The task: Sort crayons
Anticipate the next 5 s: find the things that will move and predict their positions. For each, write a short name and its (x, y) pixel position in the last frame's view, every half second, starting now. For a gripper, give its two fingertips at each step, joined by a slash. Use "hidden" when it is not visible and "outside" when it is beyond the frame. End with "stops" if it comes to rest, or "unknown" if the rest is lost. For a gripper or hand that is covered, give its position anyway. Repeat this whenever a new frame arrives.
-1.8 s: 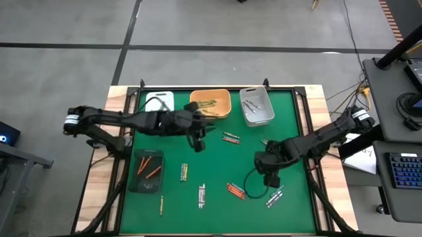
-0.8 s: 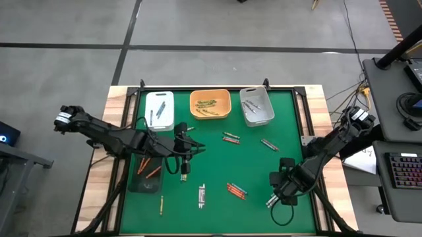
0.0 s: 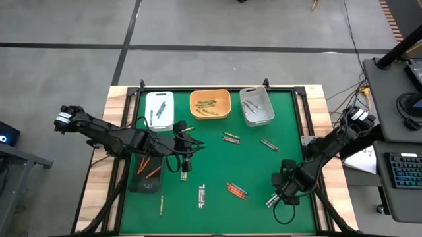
blue crayon: (276, 191) (276, 191) (276, 188) (266, 179) (247, 167) (226, 157) (220, 154) (220, 150) (219, 147) (219, 146) hidden
robot's left gripper: (204, 143)/(205, 146) (204, 143)/(205, 146) (204, 143)/(205, 146) (208, 143)/(208, 146) (205, 145)/(205, 149) (211, 148)/(212, 155) (216, 148)/(216, 155) (216, 148)/(217, 154) (220, 143)/(220, 150) (221, 146)/(221, 147) (206, 126)/(206, 127)
robot's right gripper: (285, 188)/(285, 184) (284, 189)/(283, 185) (282, 186)/(282, 182) (280, 183)/(280, 183) (250, 169)/(250, 169) (221, 157)/(221, 157) (217, 155)/(217, 155) (216, 149)/(216, 149) (216, 148)/(216, 148) (216, 149)/(216, 148) (218, 141)/(220, 134)

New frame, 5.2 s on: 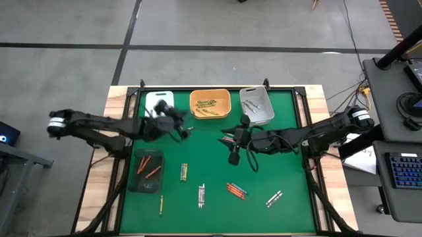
robot's left gripper: (186, 111)/(186, 111) (160, 102)/(160, 103) (159, 106)/(159, 107) (158, 109)/(159, 109) (157, 108)/(159, 109) (156, 105)/(159, 107) (170, 108)/(174, 110) (185, 126)/(188, 130) (190, 135)/(192, 139) (189, 128)/(190, 132) (188, 126)/(189, 130)
robot's right gripper: (217, 139)/(220, 131) (218, 137)/(220, 130) (219, 136)/(221, 130) (219, 136)/(221, 130) (219, 136)/(221, 130) (219, 136)/(221, 130) (222, 138)/(225, 132) (224, 139)/(226, 134) (229, 137)/(231, 133) (232, 137)/(234, 133) (233, 138)/(235, 133)

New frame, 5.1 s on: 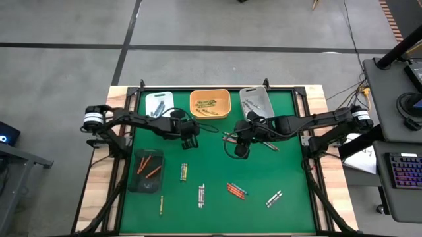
robot's left gripper: (188, 126)/(189, 130) (187, 127)/(188, 131) (188, 127)/(188, 131) (187, 129)/(188, 133) (187, 131)/(188, 135) (188, 130)/(188, 134) (188, 132)/(188, 134) (193, 133)/(193, 133) (210, 140)/(210, 140) (213, 140)/(213, 140) (220, 140)/(220, 140)
robot's right gripper: (233, 138)/(235, 133) (233, 138)/(235, 133) (236, 139)/(237, 133) (237, 140)/(238, 134) (237, 140)/(238, 134) (237, 140)/(238, 134) (237, 140)/(238, 134) (237, 141)/(238, 135) (220, 143)/(220, 137) stops

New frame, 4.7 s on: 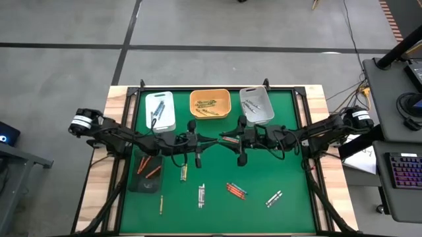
yellow crayon: (217, 141) (219, 139) (217, 130) hidden hidden hidden hidden (207, 105) stops
robot's left gripper: (217, 141)/(217, 141) (220, 140)/(220, 140) (217, 134)/(218, 139) (196, 116)/(199, 122) (190, 115)/(193, 121) (190, 116)/(194, 122) (192, 118)/(196, 124) (198, 122)/(202, 127) stops
robot's right gripper: (219, 142)/(219, 135) (218, 140)/(219, 135) (217, 133)/(217, 132) (216, 107)/(216, 106) (210, 104)/(210, 104) (208, 101)/(209, 99) (211, 104)/(214, 99) (236, 130)/(238, 126) (259, 146)/(261, 143) (270, 148)/(273, 145) (268, 143)/(271, 140)

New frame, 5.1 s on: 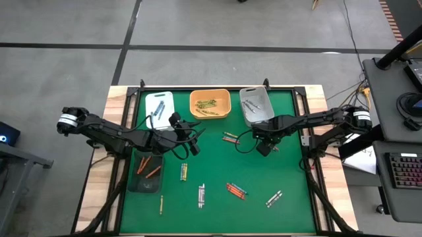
red crayon: (271, 144) (271, 144) (253, 141) (235, 138) (218, 137) (207, 144) (205, 147) (204, 147) hidden hidden hidden
blue crayon: (268, 145) (268, 145) (262, 155) (255, 165) (249, 173) stops
robot's left gripper: (201, 123)/(205, 128) (201, 123)/(205, 128) (203, 125)/(206, 131) (209, 141)/(211, 148) (208, 146)/(209, 153) (202, 153)/(203, 159) (203, 149)/(204, 155) (206, 146)/(208, 152) (207, 149)/(207, 149) (197, 153)/(197, 153) (158, 164)/(158, 164)
robot's right gripper: (269, 143)/(271, 140) (269, 145)/(271, 142) (269, 144)/(269, 143) (239, 133)/(239, 133) (217, 139)/(217, 138) (206, 146)/(206, 146) (205, 148)/(205, 148) (204, 148)/(204, 148) (204, 149)/(204, 148) (207, 146)/(206, 141) (208, 146)/(207, 140)

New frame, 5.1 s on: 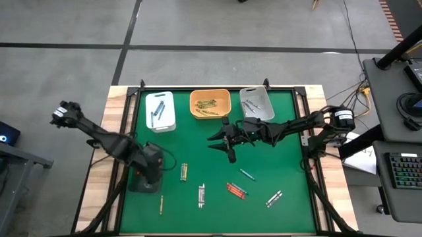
robot's left gripper: (152, 170)/(152, 170) (147, 177)/(147, 177) (141, 173)/(141, 173) (140, 170)/(142, 172) (159, 163)/(160, 165) (197, 146)/(197, 148) (200, 141)/(200, 143) (206, 139)/(206, 141) stops
robot's right gripper: (208, 146)/(208, 140) (208, 146)/(208, 140) (208, 146)/(208, 140) (209, 147)/(208, 141) (210, 148)/(210, 144) (218, 155)/(218, 150) (233, 158)/(235, 155) (241, 168)/(243, 164) (247, 177)/(249, 174) (248, 177)/(250, 174) (247, 174)/(247, 173)

